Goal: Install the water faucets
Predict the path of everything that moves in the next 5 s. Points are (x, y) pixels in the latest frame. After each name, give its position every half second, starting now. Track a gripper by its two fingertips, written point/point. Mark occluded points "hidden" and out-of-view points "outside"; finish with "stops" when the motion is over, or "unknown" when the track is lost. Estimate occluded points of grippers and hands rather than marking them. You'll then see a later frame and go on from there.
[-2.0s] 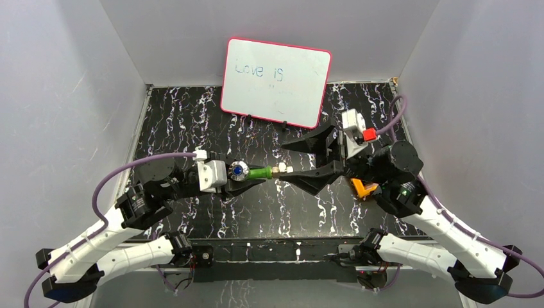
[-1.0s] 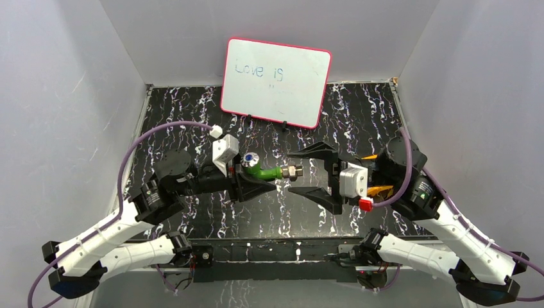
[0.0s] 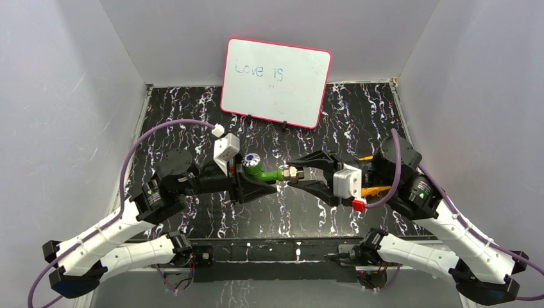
silver hex nut fitting: (294, 174) (291, 172) (288, 169) (286, 166) (284, 164) (284, 164) (286, 166) (289, 168) stops
robot's left gripper: (276, 182)/(277, 188) (273, 179)/(274, 185) (270, 169)/(271, 177) (268, 165)/(270, 173) (263, 166)/(265, 173) (266, 172)/(268, 178) (268, 176)/(270, 181) stops
robot's right gripper: (287, 181)/(287, 164) (284, 181)/(284, 163) (280, 175)/(281, 160) (279, 171)/(282, 156) (289, 170)/(294, 141) (292, 182)/(296, 145) (285, 186)/(284, 153) (283, 181)/(282, 158) stops

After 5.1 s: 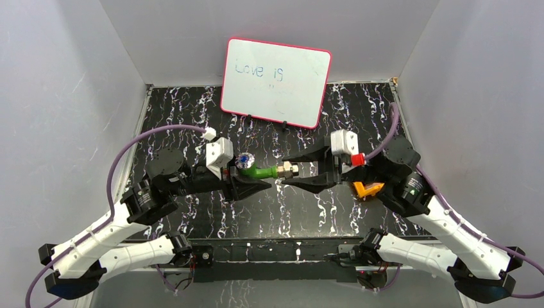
robot's left gripper: (271, 177)/(272, 184) (266, 169)/(268, 177) (266, 165)/(268, 173) (266, 167)/(267, 174) (270, 172)/(271, 178) (273, 175)/(275, 181) (274, 177)/(275, 183) (274, 179)/(275, 185) (274, 179)/(275, 185) (274, 178)/(275, 184) (270, 169)/(271, 177)
robot's right gripper: (280, 179)/(280, 160) (275, 174)/(275, 160) (278, 173)/(279, 154) (290, 175)/(292, 142) (291, 182)/(294, 150) (288, 178)/(291, 149) (283, 179)/(283, 156) (284, 181)/(283, 156) (284, 180)/(283, 160) (282, 179)/(282, 159) (277, 174)/(278, 159)

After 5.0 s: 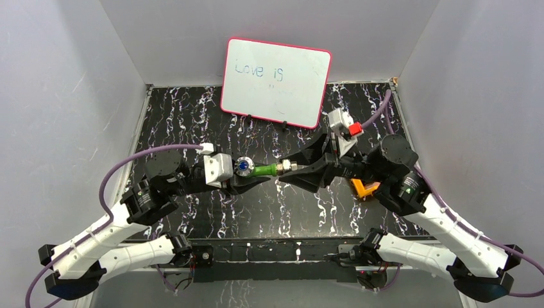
silver hex nut fitting: (287, 167) (284, 163) (286, 167) (290, 169) (293, 171) (295, 172) (295, 173) (293, 176) (293, 176) (290, 175) (286, 176)
robot's left gripper: (270, 169)/(271, 177) (267, 163)/(268, 171) (266, 168)/(267, 175) (276, 179)/(277, 185) (277, 180)/(278, 186) (277, 181)/(278, 186) (277, 181)/(278, 187) (274, 175)/(276, 189) (274, 176)/(275, 185) (270, 173)/(272, 183) (266, 170)/(268, 181)
robot's right gripper: (277, 174)/(278, 159) (276, 169)/(278, 152) (289, 172)/(293, 139) (290, 186)/(290, 154) (290, 187)/(288, 160) (289, 183)/(288, 160) (288, 181)/(287, 164) (287, 183)/(285, 166) (286, 184)/(285, 166) (282, 183)/(281, 164) (278, 181)/(277, 166)

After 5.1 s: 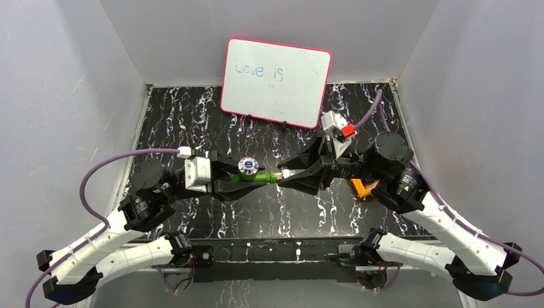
green faucet with chrome knob: (252, 173) (256, 170) (254, 163) (251, 153) (256, 152) (257, 152) (257, 152) (256, 153) (251, 158) (247, 162) (258, 160)
silver hex nut fitting: (286, 176) (286, 178) (286, 170) (286, 159) (290, 161) (291, 162) (291, 163) (291, 164) (276, 172) (262, 180) (266, 180)
robot's left gripper: (266, 170)/(268, 180) (267, 168)/(269, 176) (266, 163)/(268, 169) (267, 155)/(269, 159) (271, 155)/(273, 159) (272, 156)/(274, 160) (273, 157)/(275, 163) (273, 157)/(274, 164) (271, 159)/(272, 166) (261, 160)/(263, 167) (272, 161)/(275, 165)
robot's right gripper: (278, 180)/(277, 166) (288, 185)/(287, 157) (291, 186)/(293, 157) (283, 173)/(289, 143) (278, 170)/(280, 148) (278, 167)/(280, 149) (274, 172)/(275, 154) (274, 174)/(274, 156) (273, 177)/(274, 157) (281, 170)/(288, 138) (290, 167)/(310, 151)

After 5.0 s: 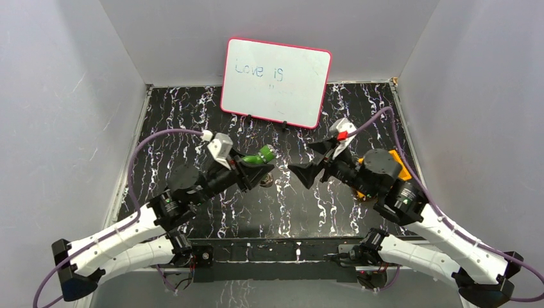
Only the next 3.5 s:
green faucet with chrome knob: (258, 160) (268, 160) (269, 166) (269, 168) (278, 167) (285, 167) stops
silver hex nut fitting: (266, 180) (269, 180) (270, 185) (270, 188) (277, 187) (282, 183) stops
robot's left gripper: (270, 159)/(273, 163) (273, 161)/(277, 162) (273, 168)/(276, 169) (260, 174)/(271, 176) (246, 176)/(262, 177) (222, 169)/(244, 167) (193, 168)/(217, 166) unknown
robot's right gripper: (289, 163)/(308, 144) (296, 175)/(318, 168) (295, 184)/(317, 181) (291, 186)/(313, 182) (292, 183)/(314, 182) (297, 187)/(321, 185) (318, 170)/(342, 163) unknown

